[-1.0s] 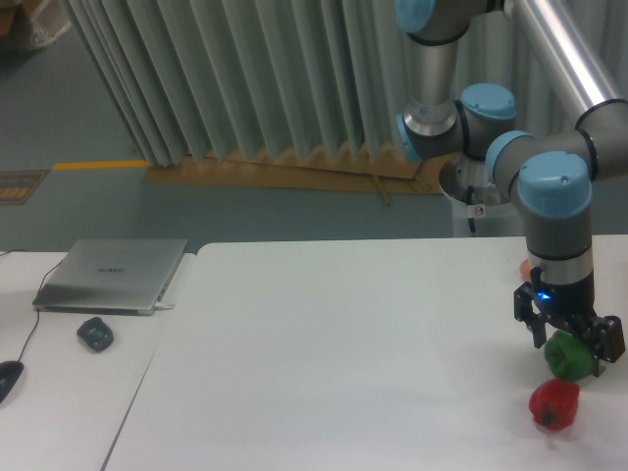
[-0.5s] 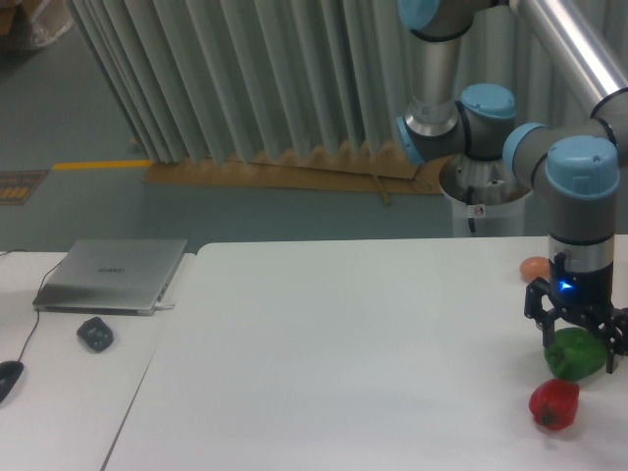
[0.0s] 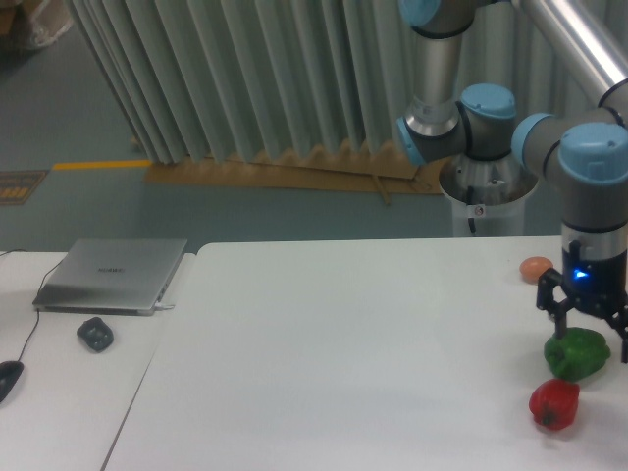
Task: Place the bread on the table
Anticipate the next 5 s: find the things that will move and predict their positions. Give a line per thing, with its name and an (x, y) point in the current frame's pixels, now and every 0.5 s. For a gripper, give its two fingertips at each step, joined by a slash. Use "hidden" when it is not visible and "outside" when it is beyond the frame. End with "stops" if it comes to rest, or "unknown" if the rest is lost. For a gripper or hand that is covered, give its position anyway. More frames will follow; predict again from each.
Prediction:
golden bread piece: hidden hidden hidden hidden hidden hidden hidden hidden hidden (626, 416) (626, 434)
gripper: outside/(578, 341) outside outside outside outside outside outside outside outside outside outside

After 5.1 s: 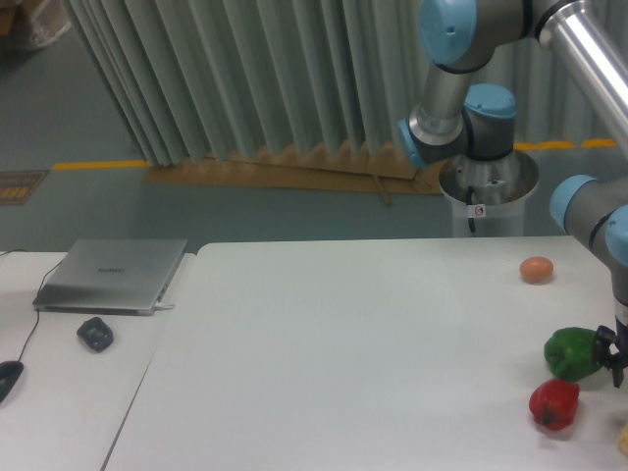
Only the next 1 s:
gripper: outside outside outside/(592, 325)

